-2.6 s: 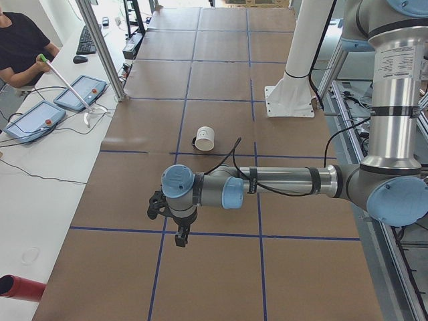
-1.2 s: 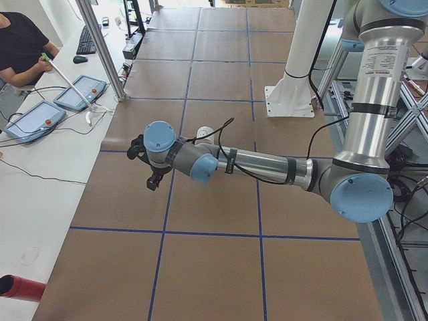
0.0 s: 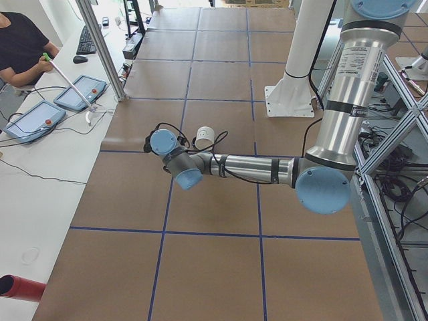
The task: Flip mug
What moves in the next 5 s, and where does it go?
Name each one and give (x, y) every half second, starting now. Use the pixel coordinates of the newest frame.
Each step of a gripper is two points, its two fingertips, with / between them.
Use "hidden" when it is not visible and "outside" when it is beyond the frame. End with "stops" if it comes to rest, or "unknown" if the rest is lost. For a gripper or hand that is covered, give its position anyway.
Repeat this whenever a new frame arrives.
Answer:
robot's left gripper: (174, 166)/(182, 148) (177, 163)/(184, 144) (182, 163)/(188, 144) (182, 160)/(188, 141) (189, 150)/(193, 132) (192, 146)/(194, 128) (198, 143)/(198, 125) (201, 141)/(201, 124) (204, 141)/(203, 124) (204, 132)/(204, 129) (205, 125)/(205, 124)

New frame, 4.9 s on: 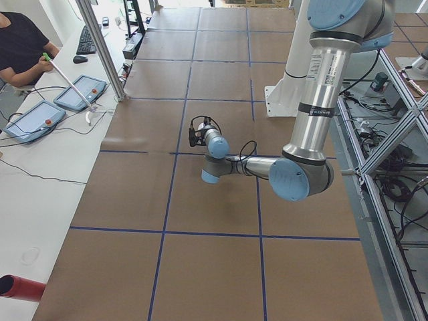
white mug with black handle: (205, 133) (204, 123) (202, 110) (200, 95) (201, 85) (204, 81) (206, 86) (207, 90) (208, 92) stops
robot's left gripper: (204, 127)/(204, 126) (206, 118)/(206, 117) (202, 102)/(202, 102) (197, 87)/(197, 86) (201, 78)/(201, 77) (204, 77)/(205, 77) (207, 83)/(207, 83) (208, 88)/(208, 87) (208, 92)/(208, 88) (208, 88)/(210, 79) (204, 81)/(209, 71)

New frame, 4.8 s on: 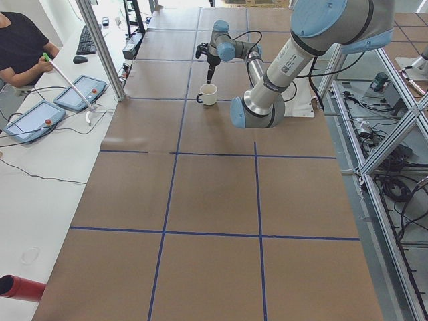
robot's left gripper: (208, 84)/(211, 75) (198, 82)/(204, 72) (186, 91)/(193, 80) (174, 115)/(182, 101) (162, 154)/(172, 140) (160, 191)/(171, 173) (164, 221)/(175, 199) (169, 235)/(179, 212) (175, 236)/(183, 212) (181, 237)/(189, 213) (181, 236)/(188, 212)

